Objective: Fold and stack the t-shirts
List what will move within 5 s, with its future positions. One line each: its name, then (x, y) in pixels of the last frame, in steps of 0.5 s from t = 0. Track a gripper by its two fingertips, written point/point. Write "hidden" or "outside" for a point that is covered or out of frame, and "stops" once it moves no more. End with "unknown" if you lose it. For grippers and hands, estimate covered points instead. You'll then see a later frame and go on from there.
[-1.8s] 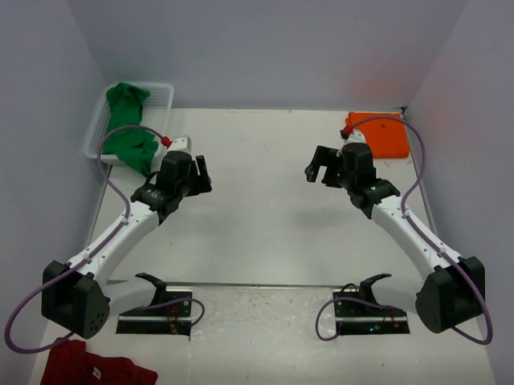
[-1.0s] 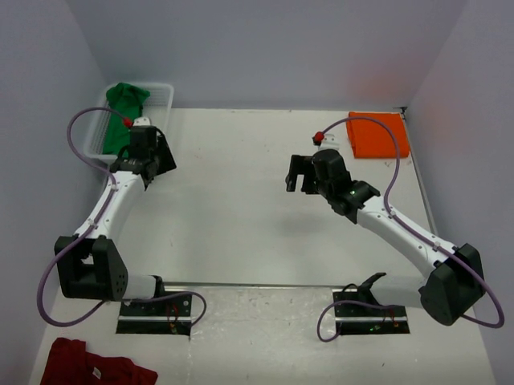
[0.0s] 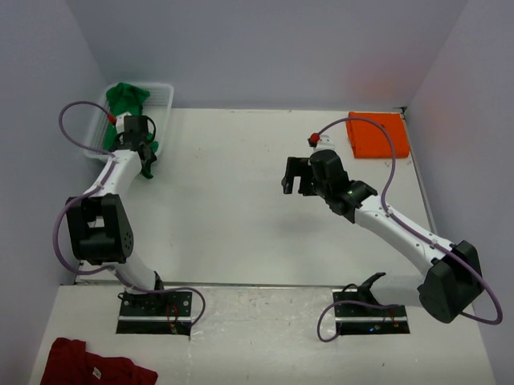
green t-shirt: (129, 131) (129, 131) (129, 130) (130, 130) (131, 130) (131, 129) (131, 129) (131, 130) (132, 131) (137, 127) (158, 99)
robot's left gripper: (135, 165)/(145, 161) (131, 167)/(140, 162) (142, 172)/(145, 170) (139, 161)/(139, 161) (130, 105)/(130, 105) (131, 107)/(146, 102) (140, 118)/(153, 115) (120, 132)/(135, 128) (131, 134)/(131, 134) (132, 108)/(132, 108) (139, 47)/(139, 47)
robot's right gripper: (283, 182)/(310, 181) (282, 182)/(308, 181) (281, 182)/(307, 181) (278, 185)/(304, 184) (278, 186)/(304, 184) (278, 186)/(303, 184) (277, 191)/(302, 189) (276, 193)/(301, 190) (276, 194)/(301, 191) (276, 198)/(300, 195) (284, 194)/(310, 193)

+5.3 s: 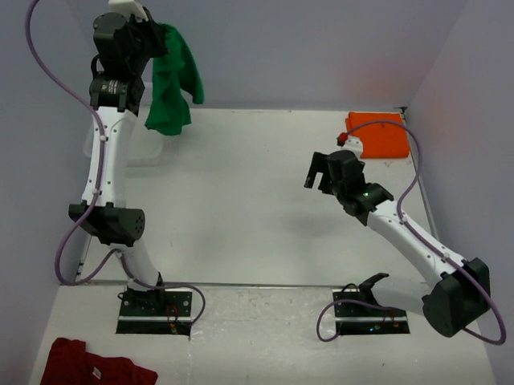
green t-shirt: (172, 82) (227, 124) (227, 170) (224, 175) (224, 175) (224, 175) (225, 175) (236, 182) (238, 183) (241, 184) (248, 184)
robot's left gripper: (163, 27)/(163, 27) (198, 48)/(198, 48) (183, 115)/(204, 114) (194, 166)/(195, 166) (211, 189)/(217, 189) (213, 187)/(218, 187) (207, 187)/(214, 187) (203, 176)/(218, 173) (196, 174)/(208, 172) (200, 184)/(200, 184) (189, 178)/(207, 174)
robot's right gripper: (309, 176)/(337, 181) (334, 166)/(362, 175) (324, 166)/(351, 173) (261, 181)/(285, 178) (243, 187)/(258, 184) (241, 200)/(253, 197) (249, 196)/(249, 196) (262, 194)/(262, 194) (266, 201)/(266, 201) (268, 197)/(268, 197) (283, 183)/(283, 183)

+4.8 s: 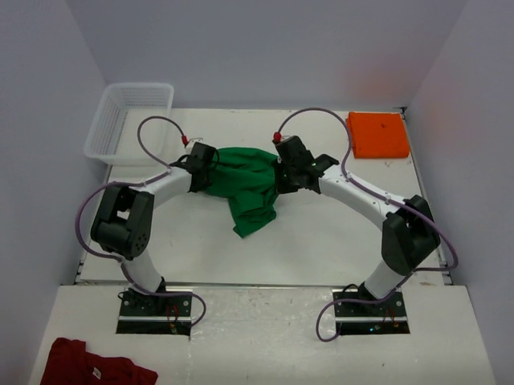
green t-shirt: (245, 184) (251, 184) (255, 184) (257, 181) (234, 167) (254, 180) (276, 195) (286, 199) (282, 193) (279, 187) (277, 184)
robot's left gripper: (199, 185)/(199, 185) (184, 180)/(206, 175) (203, 178)/(204, 178) (194, 157)/(194, 157) (166, 131)/(166, 131) (165, 144)/(165, 144) (194, 156)/(194, 156) (207, 163)/(207, 163) (212, 139)/(214, 139) (220, 222)/(225, 223) (218, 243)/(223, 245)
robot's right gripper: (277, 190)/(277, 190) (284, 182)/(284, 182) (286, 181)/(286, 181) (302, 175)/(302, 175) (328, 141)/(328, 141) (381, 137)/(381, 137) (386, 138)/(386, 138) (319, 123)/(319, 123) (320, 127)/(343, 127) (309, 184)/(331, 184) (308, 194)/(330, 194)

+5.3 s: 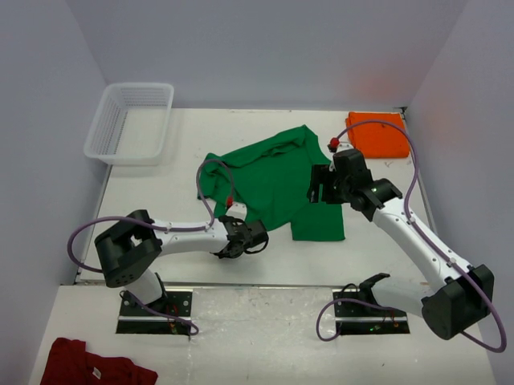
green t-shirt: (277, 184) (277, 185) (277, 185) (277, 185) (271, 188) (269, 190) (269, 190) (269, 190) (269, 190) (268, 191) (265, 198)
robot's left gripper: (216, 247)/(221, 248) (211, 246)/(216, 247) (214, 244)/(214, 244) (214, 215)/(214, 215) (206, 250)/(206, 250) (194, 257)/(208, 255) (217, 221)/(220, 221) (192, 192)/(196, 191) (208, 188)/(208, 188) (218, 181)/(218, 181) (214, 175)/(214, 175)
robot's right gripper: (309, 194)/(330, 194) (309, 197)/(330, 196) (309, 197)/(331, 198) (308, 205)/(329, 208) (306, 200)/(328, 202) (305, 200)/(327, 202) (305, 200)/(326, 201) (303, 181)/(325, 183) (308, 163)/(308, 163) (303, 190)/(303, 190) (298, 206)/(298, 206)

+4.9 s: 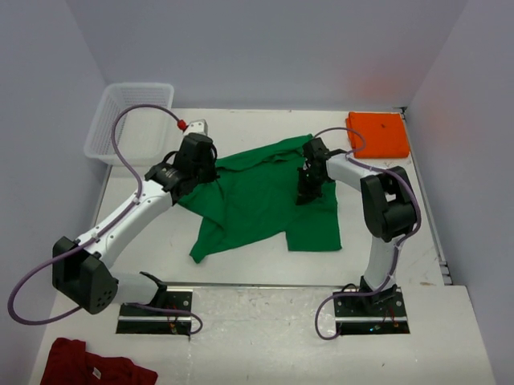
green t-shirt: (265, 197) (263, 201) (263, 201) (264, 200) (266, 200) (271, 197) (269, 197) (269, 197) (269, 197) (269, 197) (285, 200)
robot's left gripper: (213, 171)/(213, 171) (225, 201)/(231, 202) (215, 227)/(222, 228) (215, 233)/(220, 234) (227, 223)/(227, 223) (243, 195)/(243, 195) (228, 208)/(233, 208) (217, 239)/(226, 241) (220, 246)/(228, 248) (238, 234)/(238, 234) (291, 222)/(291, 222)
robot's right gripper: (298, 203)/(298, 203) (300, 207)/(300, 207) (302, 207)/(302, 207) (302, 208)/(302, 208) (302, 208)/(302, 208) (302, 208)/(302, 208) (301, 208)/(301, 208) (298, 209)/(298, 209) (298, 210)/(298, 210) (298, 210)/(298, 210) (306, 193)/(306, 193)

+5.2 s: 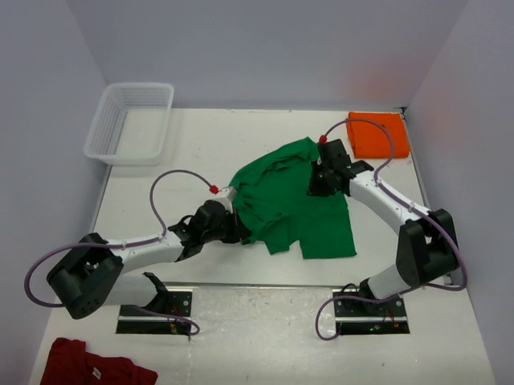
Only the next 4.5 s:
robot's left gripper: (251, 233)/(251, 233) (239, 223)/(250, 224) (243, 235)/(248, 236) (247, 248)/(257, 252) (247, 246)/(259, 250) (242, 248)/(252, 250) (250, 246)/(254, 245) (246, 250)/(250, 248) (241, 234)/(246, 233) (238, 236)/(243, 235)
robot's right gripper: (308, 193)/(308, 193) (290, 207)/(297, 207) (287, 210)/(293, 210) (289, 213)/(296, 212) (291, 213)/(297, 213) (291, 213)/(297, 213) (292, 214)/(298, 214) (290, 212)/(296, 212) (280, 222)/(286, 221) (278, 226)/(283, 226)

